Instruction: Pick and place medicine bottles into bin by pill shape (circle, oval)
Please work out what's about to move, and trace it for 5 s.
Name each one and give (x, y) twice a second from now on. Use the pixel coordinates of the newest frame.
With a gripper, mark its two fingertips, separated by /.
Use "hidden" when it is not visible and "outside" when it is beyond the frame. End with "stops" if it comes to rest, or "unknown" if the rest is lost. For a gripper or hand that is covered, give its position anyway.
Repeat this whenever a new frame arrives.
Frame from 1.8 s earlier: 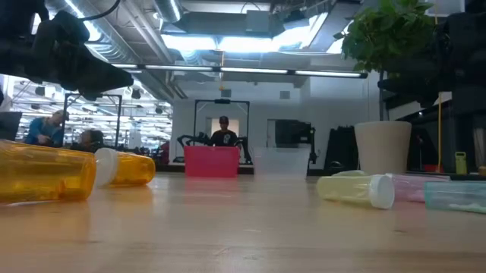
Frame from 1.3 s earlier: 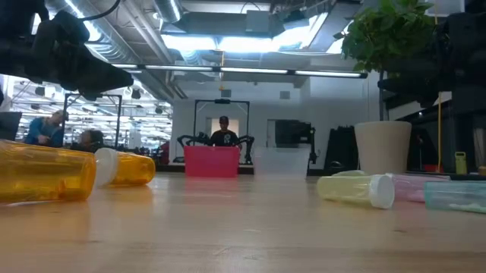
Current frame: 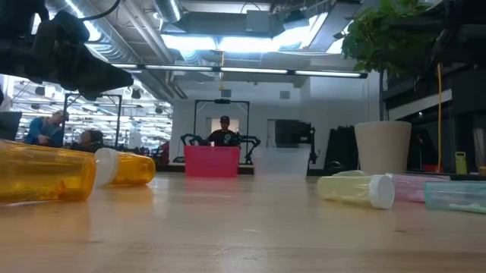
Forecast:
robot's left gripper: (132, 83)/(130, 79) (132, 83)/(130, 79) (132, 83)/(130, 79) (134, 44)/(133, 39) (135, 41)/(135, 35) (139, 46)/(141, 43) (137, 48)/(140, 45) (142, 32)/(142, 26) (143, 25)/(141, 17) (143, 20)/(140, 14) (146, 20)/(144, 14)
robot's right gripper: (382, 26)/(374, 52) (371, 20)/(364, 45) (337, 37)/(341, 55) (329, 63)/(333, 78) (304, 93)/(313, 103) (290, 80)/(300, 88) (285, 66)/(294, 77) (291, 23)/(287, 45) (310, 37)/(313, 52) (311, 50)/(318, 62) (311, 52)/(320, 63)

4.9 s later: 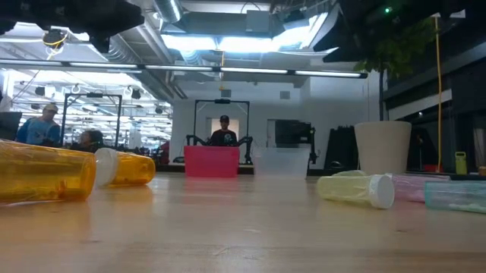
robot's left gripper: (145, 21)/(143, 15) (138, 39)/(136, 34) (125, 68)/(124, 62) (128, 78)/(128, 73) (111, 91)/(108, 86) (113, 91)/(111, 87) (126, 90)/(125, 86) (63, 121)/(61, 114) outside outside outside
robot's right gripper: (311, 50)/(320, 61) (305, 54)/(312, 71) (303, 64)/(309, 83) (319, 56)/(322, 85) (322, 62)/(324, 89) (320, 71)/(320, 92) (317, 79)/(319, 96) (330, 107)/(336, 124) (320, 95)/(325, 114) stops

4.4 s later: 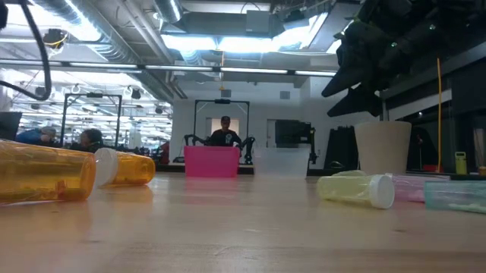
amber pill bottle with white cap: hidden hidden hidden hidden (164, 167) (191, 167) (189, 167) (189, 167) (193, 167) (202, 168) (211, 168)
amber pill bottle with white cap: hidden hidden hidden hidden hidden (158, 165) (158, 165) (158, 165) (164, 166) (179, 167) (194, 168)
robot's left gripper: outside outside outside (10, 184)/(9, 184) (162, 129)/(163, 129) (124, 117)/(122, 117) (124, 82)/(127, 83) (142, 126)/(146, 126) (149, 164)/(153, 165) (160, 164)/(162, 162) (163, 162)/(163, 162)

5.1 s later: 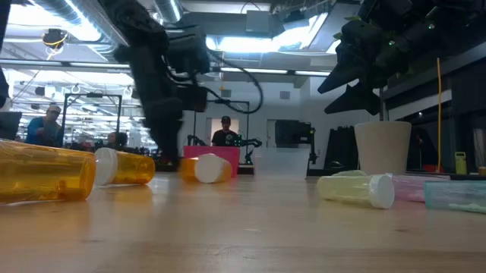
amber pill bottle with white cap: (213, 168) (266, 171) (263, 171) (263, 171) (263, 171) (262, 170) (259, 170) (256, 169) (251, 170) (248, 169) (246, 164)
amber pill bottle with white cap: (197, 168) (244, 169) stops
robot's left gripper: (177, 166)/(178, 166) (200, 114)/(200, 113) (145, 82)/(143, 78) (145, 75)/(142, 72) (118, 131)/(114, 129) (116, 134)/(112, 132) stops
robot's right gripper: (317, 91)/(323, 111) (318, 93)/(324, 112) (321, 86)/(324, 106) (282, 55)/(284, 79) (261, 98)/(267, 113) (262, 135)/(258, 136) (270, 145)/(259, 137) (272, 174)/(261, 162) (256, 168)/(255, 163) (251, 171)/(254, 168) (250, 175)/(255, 174)

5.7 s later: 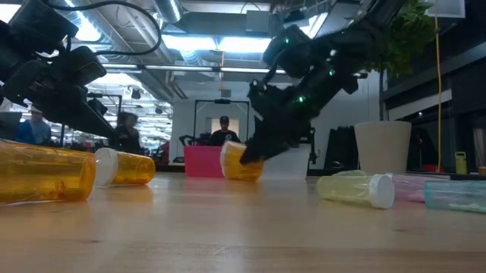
amber pill bottle with white cap: (243, 157) (233, 126) (222, 96) (221, 91) (222, 93) (221, 143) hidden hidden hidden hidden hidden
robot's right gripper: (241, 160)/(247, 162) (210, 93)/(219, 99) (211, 92)/(221, 98) (214, 96)/(225, 101) (215, 96)/(226, 102) (215, 94)/(229, 101) (200, 86)/(209, 99) (235, 136)/(245, 140) (240, 145)/(253, 149) (230, 136)/(244, 141) (230, 137)/(247, 143)

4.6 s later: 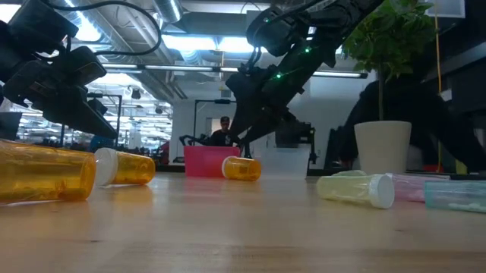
amber pill bottle with white cap: (241, 168) (239, 168) (236, 168) (231, 168) (226, 168) (220, 168) stops
robot's right gripper: (229, 136)/(244, 141) (231, 141)/(248, 146) (230, 164)/(247, 166) (231, 166)/(249, 168) (230, 166)/(246, 167) (229, 167)/(241, 169) (221, 159)/(234, 164) (209, 147)/(224, 154) (210, 159)/(228, 162) (209, 169)/(227, 171) (210, 169)/(220, 172)

